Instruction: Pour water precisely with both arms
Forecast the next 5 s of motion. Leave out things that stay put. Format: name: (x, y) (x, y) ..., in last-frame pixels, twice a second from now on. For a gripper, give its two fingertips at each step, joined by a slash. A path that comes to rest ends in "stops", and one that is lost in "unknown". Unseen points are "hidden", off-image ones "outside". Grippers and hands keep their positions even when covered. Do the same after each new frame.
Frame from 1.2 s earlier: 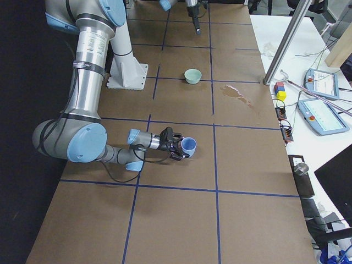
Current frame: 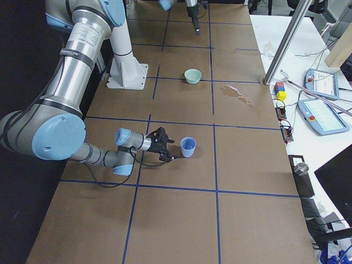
pale green bowl: (193, 76) (193, 76) (193, 76) (193, 76) (193, 76) (193, 76) (193, 76) (192, 76) (193, 68) (194, 60) (194, 50)
robot's left gripper: (197, 32)/(199, 36) (196, 35)/(198, 39) (192, 41)/(193, 45) (189, 48)/(191, 53) (191, 59)/(193, 64) (190, 66)/(192, 72) (189, 69)/(191, 74) (189, 73)/(190, 74) (191, 70)/(191, 70) (194, 57)/(194, 57) (195, 48)/(195, 48)
robot's right gripper: (175, 143)/(177, 157) (169, 144)/(171, 159) (171, 148)/(174, 164) (173, 156)/(177, 173) (177, 159)/(184, 176) (176, 158)/(184, 175) (171, 159)/(179, 177) stops

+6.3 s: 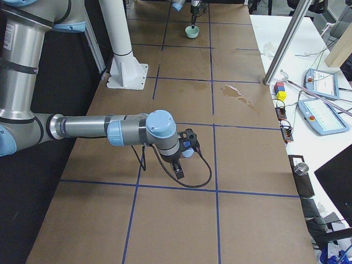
robot's left gripper: (194, 29)/(194, 30) (193, 28)/(193, 28) (194, 26)/(193, 27) (197, 14)/(196, 17) (195, 6)/(194, 9) outside outside outside stops
robot's right gripper: (172, 157)/(180, 175) (172, 157)/(180, 175) (172, 157)/(180, 175) (173, 157)/(179, 175) (176, 154)/(180, 173) (177, 152)/(182, 170) (177, 152)/(181, 170) (174, 151)/(180, 168) (170, 155)/(175, 173) (167, 162)/(173, 180) (166, 165)/(171, 183)

